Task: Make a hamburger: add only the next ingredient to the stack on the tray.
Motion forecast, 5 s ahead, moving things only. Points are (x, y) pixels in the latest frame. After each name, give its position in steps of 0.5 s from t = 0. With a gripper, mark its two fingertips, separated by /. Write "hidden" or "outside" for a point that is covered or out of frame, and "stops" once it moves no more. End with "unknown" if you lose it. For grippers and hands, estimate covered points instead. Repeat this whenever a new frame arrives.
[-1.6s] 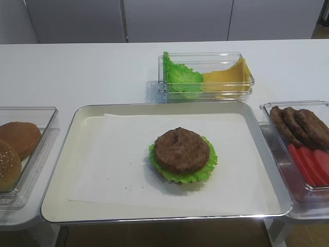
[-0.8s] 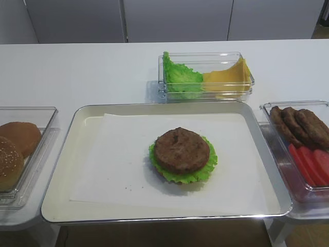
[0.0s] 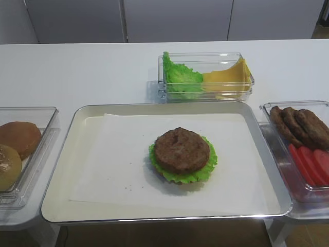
sesame top bun: hidden (20, 41) (46, 68) (65, 93) (93, 103) (126, 110) (158, 123) (169, 126) (178, 129) (185, 131) (188, 135)
robot's left gripper: outside outside (35, 48)/(38, 43) (50, 85)/(53, 80) (76, 100)/(79, 96) (107, 95)/(110, 91) (148, 112)/(151, 108) (157, 116)/(159, 111) (162, 105)/(164, 101) (174, 120)/(177, 116) (175, 126)/(177, 122)

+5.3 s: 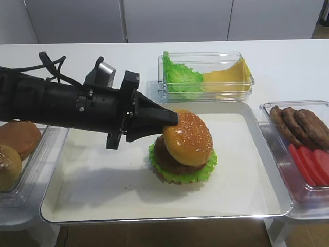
sesame top bun: (188, 137) (187, 138) (186, 139) (183, 142) (181, 143) (177, 142) (172, 142) stops
brown meat patty: (181, 151) (181, 151) (181, 151) (181, 151) (181, 151) (178, 150) (174, 150) stops
green lettuce leaf: (183, 158) (183, 158) (183, 158) (183, 158) (183, 158) (180, 158) (176, 158) (175, 158) (174, 157) stops
white paper sheet: (170, 163) (170, 163) (170, 163) (170, 163) (170, 163) (167, 162) (163, 162) (162, 161) (161, 161) stops
robot's left gripper: (174, 126)/(176, 122) (174, 126)/(176, 122) (172, 129)/(177, 120) (167, 135)/(178, 118) (163, 137)/(177, 116) (157, 139)/(173, 118) (153, 141)/(169, 122) (152, 136)/(168, 116) (141, 146)/(161, 129) (132, 135)/(153, 120) (101, 125)/(126, 114)

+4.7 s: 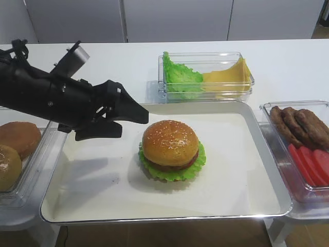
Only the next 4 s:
robot's left gripper: (125, 132)/(147, 120) (75, 123)/(101, 114) outside/(24, 124) outside outside stops

